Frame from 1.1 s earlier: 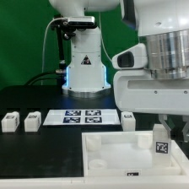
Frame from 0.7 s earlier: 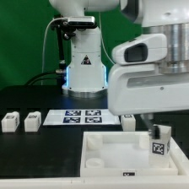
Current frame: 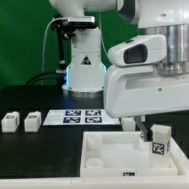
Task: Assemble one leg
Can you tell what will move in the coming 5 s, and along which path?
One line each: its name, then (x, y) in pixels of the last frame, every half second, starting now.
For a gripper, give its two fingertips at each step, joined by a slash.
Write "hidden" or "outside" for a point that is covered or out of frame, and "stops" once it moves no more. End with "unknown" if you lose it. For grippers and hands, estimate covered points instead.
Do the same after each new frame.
white table leg with markers: (160, 147) (160, 147) (162, 146) (164, 145) (167, 150) (168, 151) (168, 151) (168, 151) (167, 151) stops
white square tabletop: (128, 154) (128, 154) (129, 155) (132, 154) (133, 158) stops
robot gripper: (149, 139)/(187, 135) (137, 143)/(187, 140) (146, 142)/(178, 142) (151, 140)/(177, 145) (154, 141)/(166, 151) (158, 143)/(169, 154) (147, 141)/(184, 150) (146, 144)/(187, 144) (154, 144)/(180, 147) (160, 145)/(179, 151) (166, 147)/(177, 155)

